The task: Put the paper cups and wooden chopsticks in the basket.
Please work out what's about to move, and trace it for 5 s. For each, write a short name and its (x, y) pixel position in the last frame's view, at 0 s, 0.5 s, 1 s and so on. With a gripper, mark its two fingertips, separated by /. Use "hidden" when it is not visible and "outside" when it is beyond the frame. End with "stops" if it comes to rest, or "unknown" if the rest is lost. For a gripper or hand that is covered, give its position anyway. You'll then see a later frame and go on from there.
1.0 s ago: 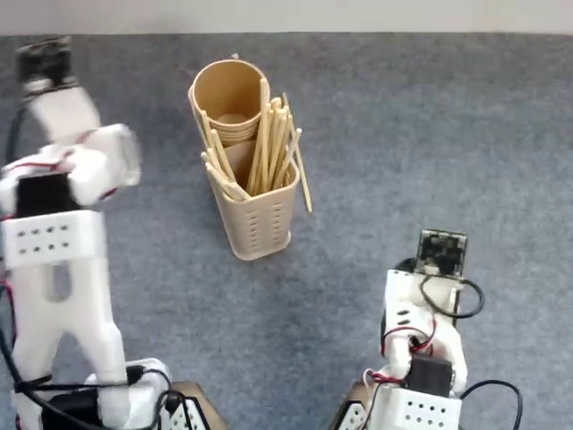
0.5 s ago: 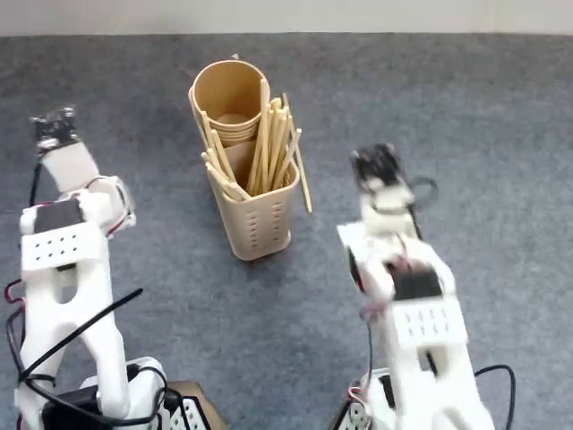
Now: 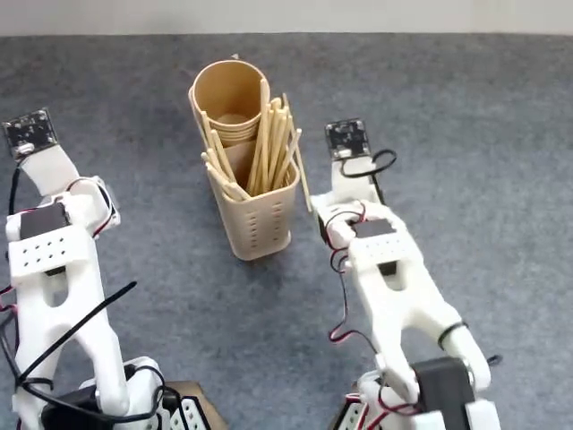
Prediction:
wooden chopstick: (297, 152) (297, 152) (297, 152) (328, 156) (365, 183) (381, 189) hidden (381, 176) (387, 133) (338, 74) (252, 65)
right gripper: (334, 213)/(351, 210) (317, 202)/(342, 197) (307, 192)/(333, 188) (328, 193)/(346, 191) (365, 213)/(378, 211) (385, 217)/(398, 216) (376, 192)/(392, 188) (374, 172)/(386, 169) (384, 119)/(393, 118) (335, 47)/(346, 47) (244, 24)/(256, 23)

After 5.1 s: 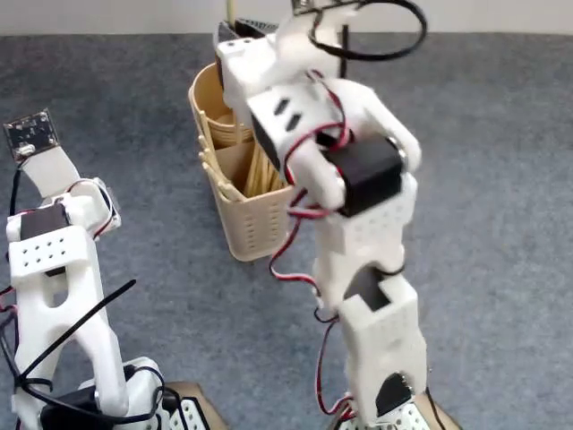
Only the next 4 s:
wooden chopstick: (235, 65) (244, 75) (250, 101) (253, 153) (255, 194) stops
left gripper: (105, 211)/(94, 214) (105, 211)/(94, 214) (104, 208)/(92, 212) (102, 203)/(88, 208) (125, 190)/(100, 193) (160, 223)/(138, 228) (167, 249)/(152, 251) (164, 287)/(153, 287) (163, 310)/(154, 309)
right gripper: (226, 21)/(237, 20) (232, 15)/(248, 11) (260, 35)/(281, 30) (322, 95)/(345, 91) (374, 163)/(401, 161) (409, 230)/(427, 230) (403, 255)/(413, 255) (402, 289)/(412, 289) (401, 310)/(411, 309)

